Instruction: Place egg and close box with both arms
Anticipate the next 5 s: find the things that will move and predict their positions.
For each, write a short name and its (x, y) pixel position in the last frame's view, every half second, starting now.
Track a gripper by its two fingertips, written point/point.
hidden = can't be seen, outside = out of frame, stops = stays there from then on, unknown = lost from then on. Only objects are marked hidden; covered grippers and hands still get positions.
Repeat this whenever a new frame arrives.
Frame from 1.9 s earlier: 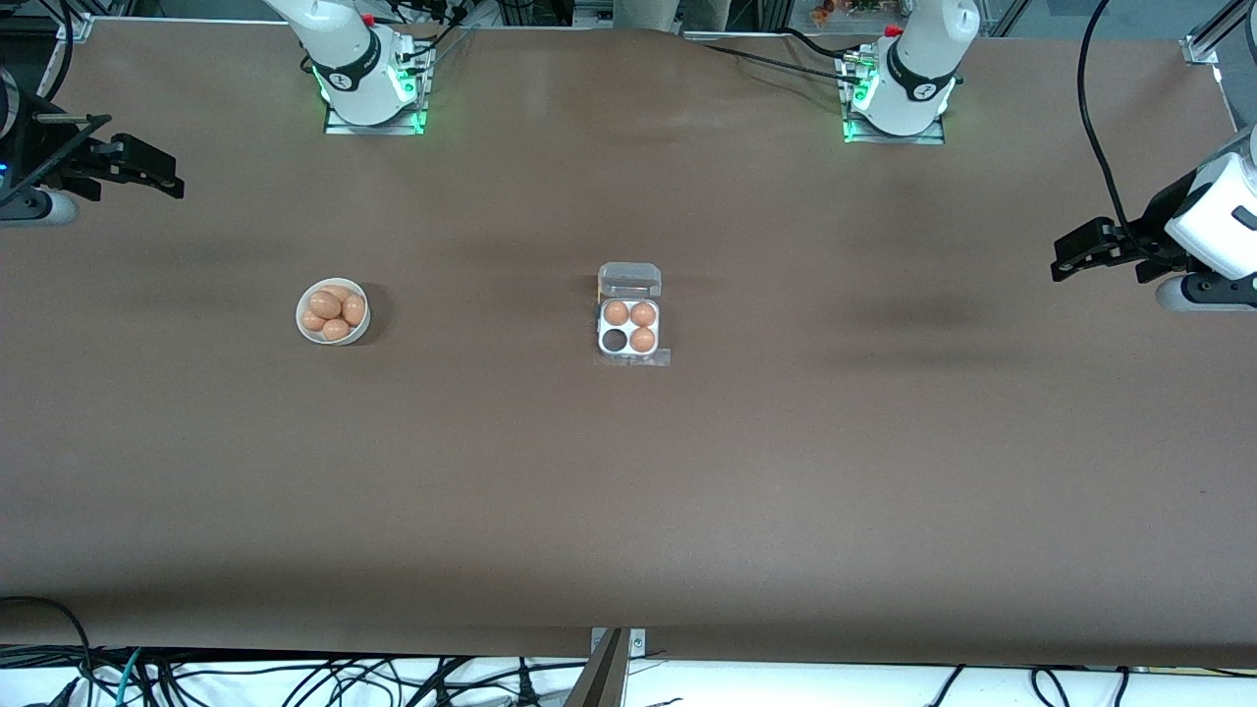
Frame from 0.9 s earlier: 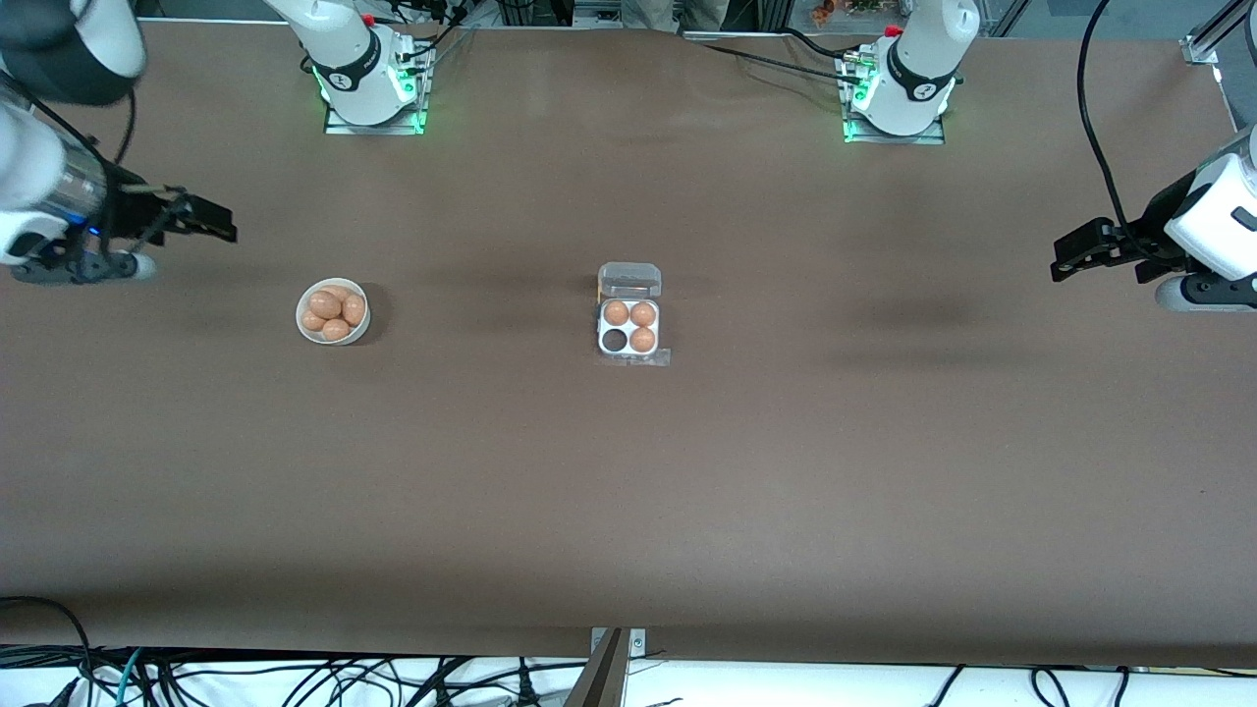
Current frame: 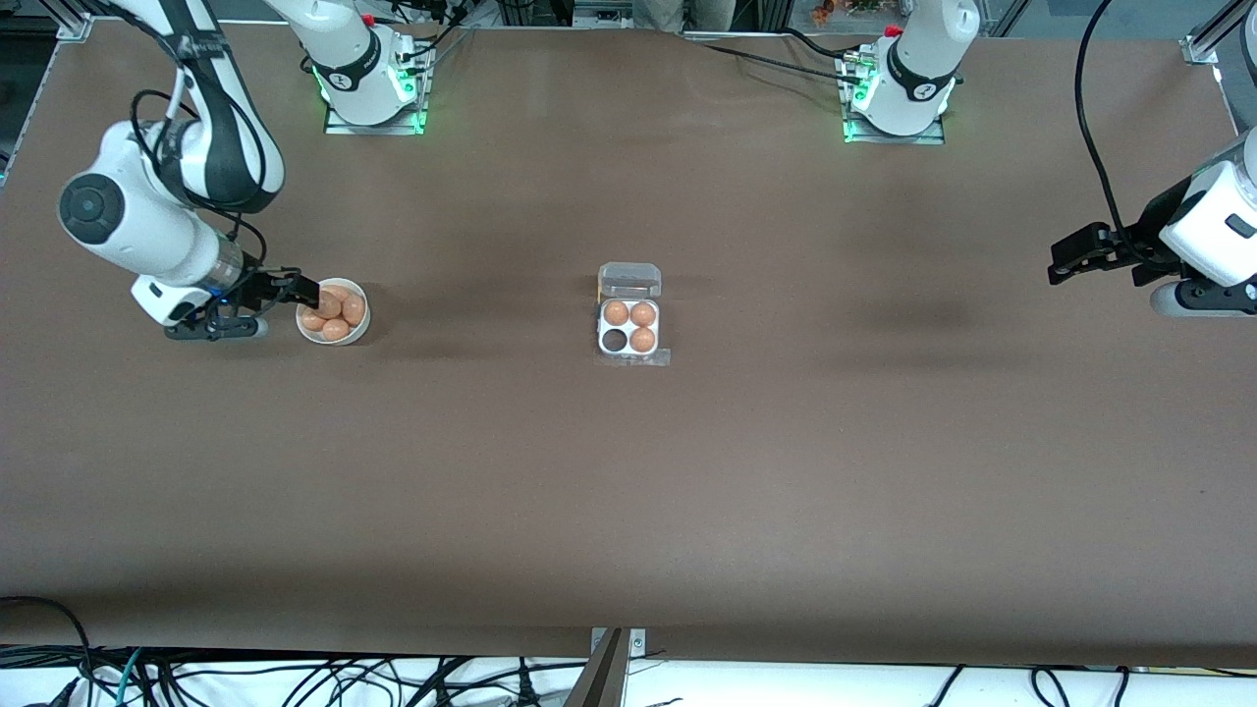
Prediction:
brown egg: (324, 304) (324, 304) (324, 304) (324, 304) (324, 304) (293, 290) (228, 263) (356, 298) (522, 326) hidden hidden
robot's right gripper: (260, 305)/(313, 303) (287, 318)/(337, 315) (296, 313)/(345, 311) (302, 309)/(343, 308) (313, 309)/(338, 308) (290, 293)/(318, 292) (202, 257)/(237, 257) (342, 297)/(375, 299) (493, 328)/(524, 330) (574, 333)/(603, 335) (597, 337)/(623, 339)

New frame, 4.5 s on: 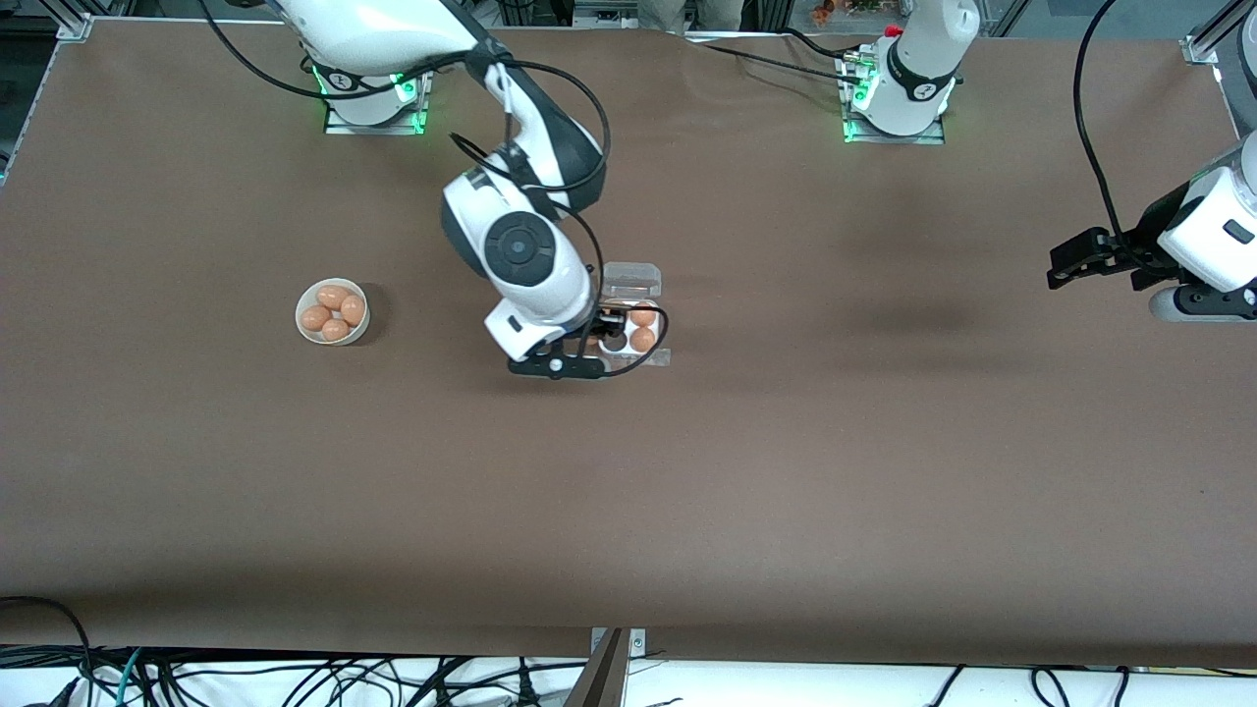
robot's left gripper: (1054, 281)/(1132, 281) (1053, 281)/(1132, 281) (1052, 281)/(1130, 281) (961, 274)/(1029, 279) (795, 227)/(814, 228) (684, 214)/(689, 214) (637, 217)/(641, 216) (636, 271)/(639, 270) (657, 325)/(677, 321) (812, 384)/(883, 375) (953, 406)/(1032, 400)
robot's right gripper: (571, 332)/(599, 334) (596, 337)/(623, 339) (603, 335)/(629, 339) (589, 336)/(640, 343) (507, 337)/(565, 344) (322, 302)/(388, 304) (185, 252)/(253, 250) (169, 244)/(237, 242) (160, 242)/(226, 240) (154, 236)/(222, 233) (149, 236)/(218, 232)

